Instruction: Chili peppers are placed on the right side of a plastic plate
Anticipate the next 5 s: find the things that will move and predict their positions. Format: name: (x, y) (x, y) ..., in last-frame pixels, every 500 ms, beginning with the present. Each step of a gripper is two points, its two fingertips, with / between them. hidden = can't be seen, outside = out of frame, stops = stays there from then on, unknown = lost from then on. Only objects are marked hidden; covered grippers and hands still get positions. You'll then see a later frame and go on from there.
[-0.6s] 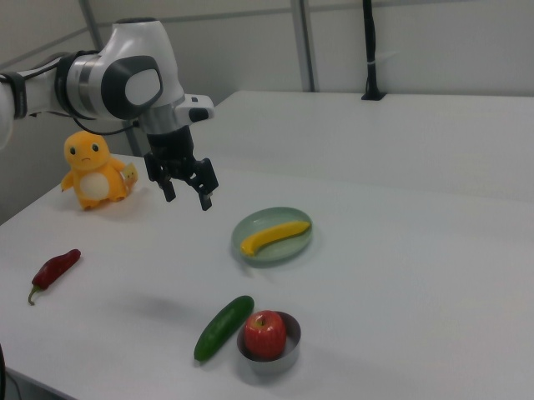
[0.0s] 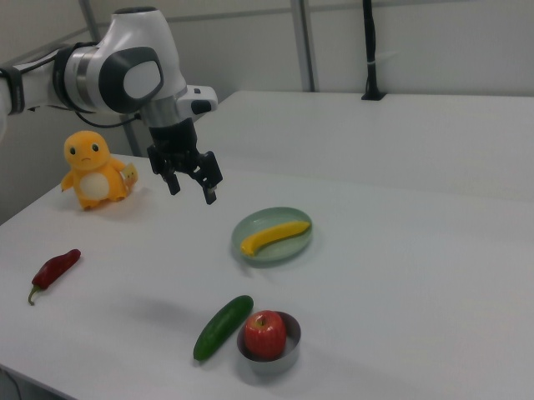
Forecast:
red chili pepper: (55, 271) (55, 271) (55, 271) (55, 271) (55, 271) (57, 269) (67, 266) (132, 250) (197, 235) (259, 223) (299, 231)
gripper: (212, 202)/(179, 194) (206, 200)/(174, 191) (123, 199)/(94, 189) (61, 225)/(34, 215) (55, 271)/(31, 265) (60, 277)/(47, 274) (64, 270)/(54, 268) (124, 232)/(114, 232) (209, 232)/(198, 231) (266, 230)/(254, 229) (314, 246)/(301, 245)

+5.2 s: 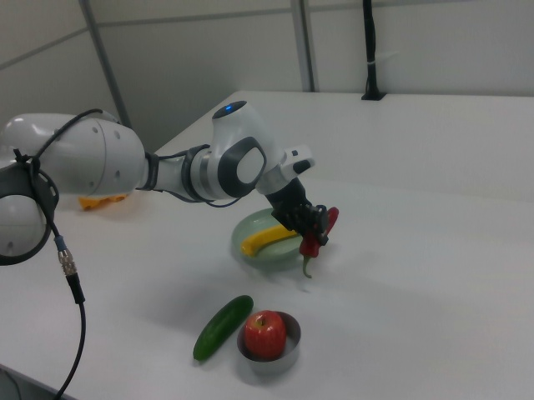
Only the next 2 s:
red chili pepper: (319, 235) (323, 249) (325, 259) stops
gripper: (326, 243)/(313, 242) (332, 242)/(313, 240) (334, 233)/(307, 231) (287, 208)/(256, 202) (236, 208)/(205, 196)

